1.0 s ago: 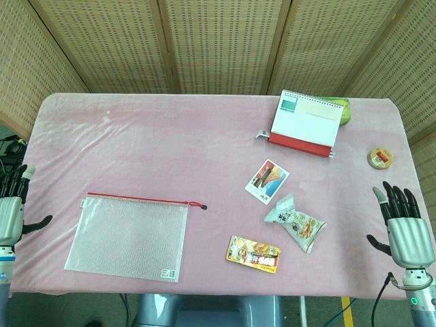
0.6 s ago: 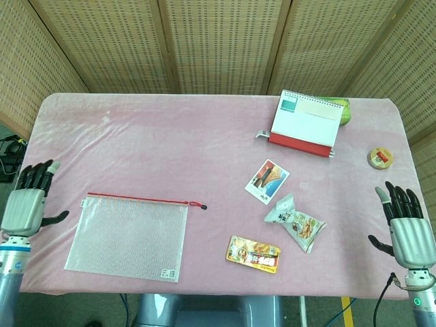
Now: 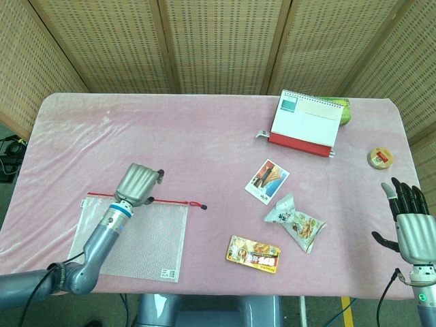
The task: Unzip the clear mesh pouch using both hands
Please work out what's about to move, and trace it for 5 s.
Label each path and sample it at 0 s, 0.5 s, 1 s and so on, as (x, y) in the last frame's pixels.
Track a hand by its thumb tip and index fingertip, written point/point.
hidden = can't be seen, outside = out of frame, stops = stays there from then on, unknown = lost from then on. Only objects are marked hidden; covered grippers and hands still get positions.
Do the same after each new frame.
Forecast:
clear mesh pouch with red zipper: (129, 236) (129, 236) (129, 236) (129, 236) (129, 236) (129, 236) (131, 236) (142, 228) (160, 220) (176, 216) (183, 216)
left robot hand: (153, 199)/(159, 181) (193, 204)/(198, 196) (198, 208)/(202, 204) (200, 209)/(204, 206) (200, 210)/(203, 206) (199, 209)/(202, 206) (195, 197)/(198, 194) (194, 187)/(196, 185) (208, 183)/(210, 181) (222, 181)/(224, 178) (230, 182)/(232, 179)
right robot hand: (373, 233)/(383, 183) (375, 232)/(386, 183) (377, 232)/(390, 183) (378, 231)/(391, 182) (379, 232)/(392, 181) (379, 232)/(392, 182) (374, 234)/(385, 184) (333, 238)/(330, 187) (280, 228)/(274, 184) (246, 219)/(243, 185) (229, 211)/(235, 179)

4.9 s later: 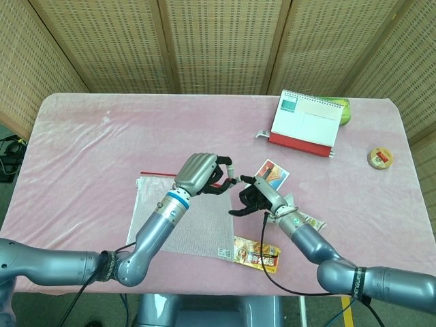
clear mesh pouch with red zipper: (183, 216) (186, 217) (188, 218) (189, 218) (194, 217) (204, 214) (215, 203) (225, 193) (226, 192) (223, 193) (219, 194)
left robot hand: (230, 181)/(232, 178) (233, 185)/(235, 182) (234, 191)/(237, 186) (232, 188)/(234, 183) (220, 180)/(222, 177) (204, 174)/(205, 170) (183, 167)/(184, 163) (158, 160)/(158, 156) (144, 158)/(143, 154) (121, 171)/(115, 159) (79, 197)/(62, 167)
right robot hand: (230, 212)/(235, 179) (226, 207)/(232, 180) (230, 199)/(232, 186) (230, 195)/(232, 188) (231, 191)/(232, 185) (236, 183)/(238, 177) (249, 170)/(251, 164) (265, 159)/(268, 152) (270, 159)/(272, 153) (284, 176)/(286, 162) (320, 205)/(320, 176)

